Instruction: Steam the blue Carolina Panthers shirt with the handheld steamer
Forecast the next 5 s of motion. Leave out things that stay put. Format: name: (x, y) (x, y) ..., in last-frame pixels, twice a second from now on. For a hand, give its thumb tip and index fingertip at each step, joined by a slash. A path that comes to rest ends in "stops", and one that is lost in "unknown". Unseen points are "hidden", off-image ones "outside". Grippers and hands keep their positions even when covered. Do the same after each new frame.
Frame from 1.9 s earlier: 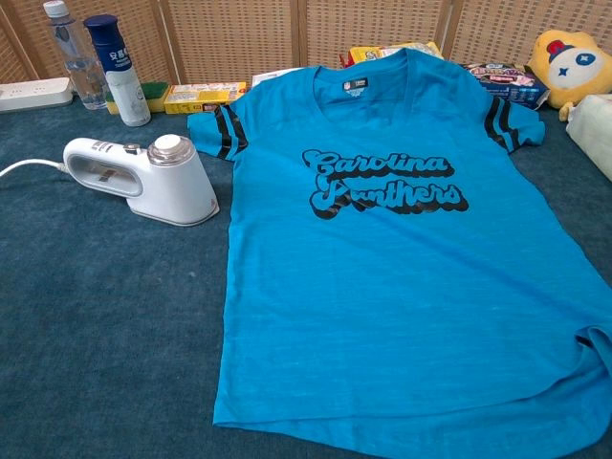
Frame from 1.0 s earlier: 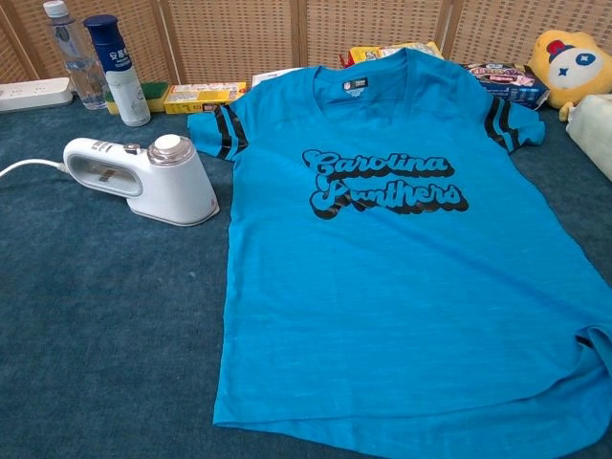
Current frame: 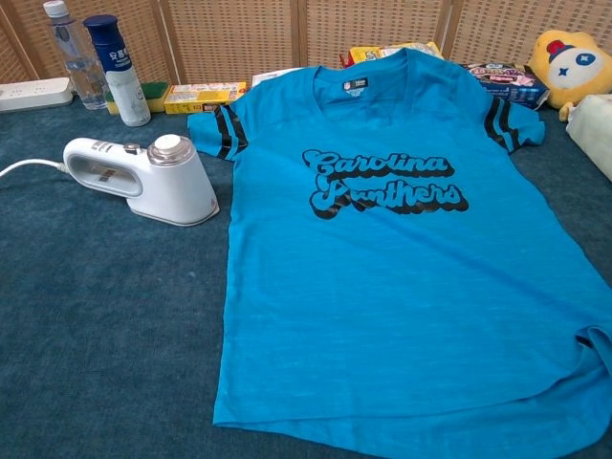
left robot hand: outside outside outside outside outside outside outside outside (7, 173)/(21, 105) (49, 173)/(94, 110) (107, 171)/(143, 115)
right robot hand: outside (610, 320)/(586, 262) (610, 324)/(598, 269) (610, 323)/(593, 280) (605, 313)/(571, 285) (577, 301)/(560, 287) (584, 304)/(570, 298) (589, 300)/(575, 294) (593, 297)/(578, 289) (592, 293)/(577, 284) (598, 287)/(583, 275)

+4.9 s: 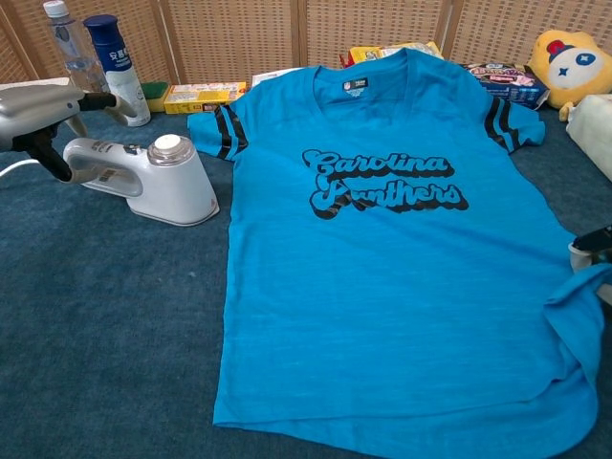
white handheld steamer: (149, 179) (150, 178) (160, 177) (166, 179) (151, 183) (171, 163) (231, 171) (309, 210) (372, 241) (380, 243) (349, 225)
blue Carolina Panthers shirt: (400, 258) (401, 257) (403, 256) (405, 255) (405, 255) stops
left robot hand: (100, 171)/(135, 115) (132, 172)/(175, 117) (145, 176)/(181, 136) (153, 182)/(181, 152) (134, 182)/(156, 152) (148, 162)/(168, 128) (207, 168)/(227, 133) (285, 204)/(307, 172) (346, 235)/(370, 203) (347, 234)/(373, 203) (316, 216)/(339, 187)
right robot hand: (596, 289)/(580, 277) (607, 281)/(592, 268) (610, 276)/(597, 264) (610, 272)/(602, 259) (610, 268)/(603, 255) (610, 266)/(606, 252) (610, 267)/(610, 252) (610, 270)/(610, 255) (610, 273)/(610, 260) (610, 285)/(606, 271) (610, 293)/(597, 281)

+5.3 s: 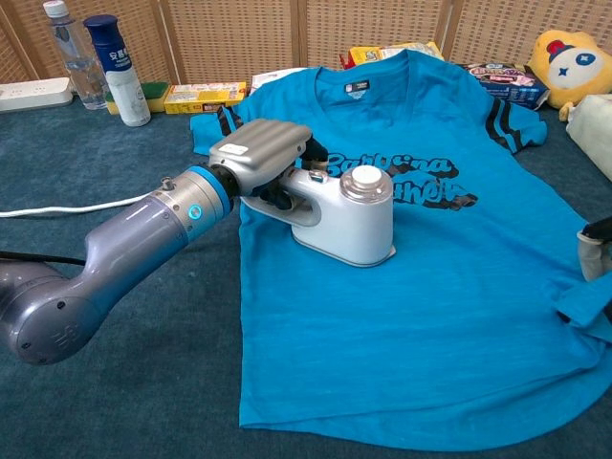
white handheld steamer: (328, 210) (292, 187) (295, 181) (320, 185) (343, 190) (370, 229) (365, 265) (339, 282) (321, 245) (299, 206) (295, 198)
left robot hand: (297, 203)/(319, 175) (264, 182)/(282, 154) (271, 178)/(288, 149) (298, 183)/(316, 154) (321, 188)/(341, 159) (344, 219)/(371, 189) (336, 253)/(368, 225) (307, 266)/(343, 240) (293, 235)/(324, 209) (274, 198)/(299, 171) (272, 196)/(297, 167)
right robot hand: (607, 295)/(591, 283) (610, 295)/(600, 282) (610, 293)/(608, 280) (610, 293)/(610, 279) (610, 293)/(610, 279) (610, 295)/(609, 281) stops

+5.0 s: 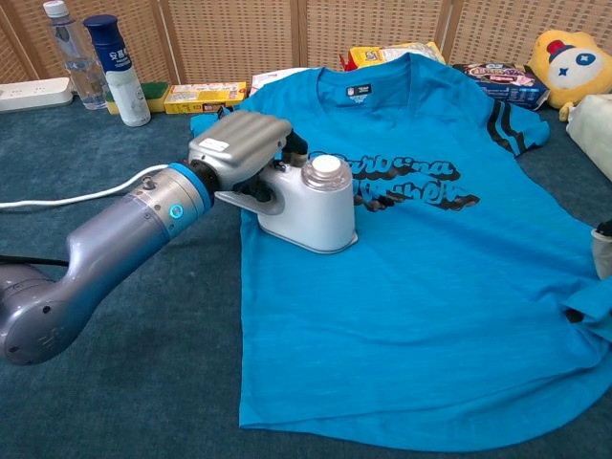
white handheld steamer: (295, 198) (357, 238) (355, 252) (243, 194) (185, 168) (191, 170) (187, 170) (181, 167) stops
left robot hand: (272, 196)/(297, 167) (333, 232)/(361, 204) (327, 235)/(360, 209) (221, 181)/(245, 157) (165, 157)/(183, 134) (171, 165)/(189, 138) (168, 172)/(192, 137) (164, 169)/(195, 119) (158, 169)/(188, 105) (146, 176)/(178, 111) (138, 190)/(177, 101)
right robot hand: (610, 295)/(604, 281) (610, 295)/(610, 281) (610, 295)/(607, 281) (606, 295)/(589, 285) (606, 294)/(589, 284) (605, 292)/(587, 283) (603, 290)/(583, 282) (601, 288)/(580, 281) (599, 287)/(578, 280) (598, 286)/(577, 279) (610, 311)/(557, 269)

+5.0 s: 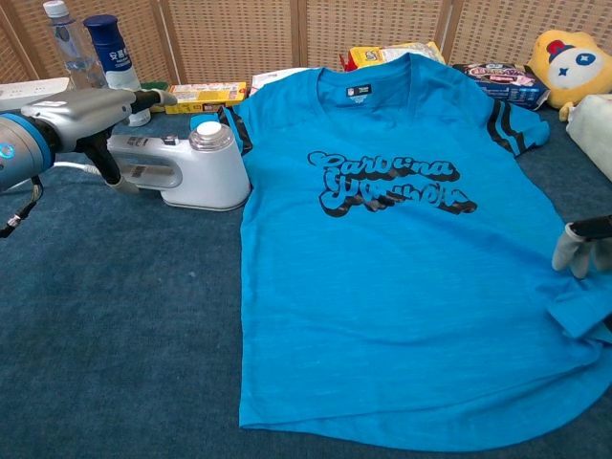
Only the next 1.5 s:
left robot hand: (138, 190)/(177, 101) (127, 186)/(170, 88) (46, 166)/(72, 64) outside
right robot hand: (610, 311)/(557, 269) (610, 287)/(539, 219) (610, 275)/(581, 201) outside

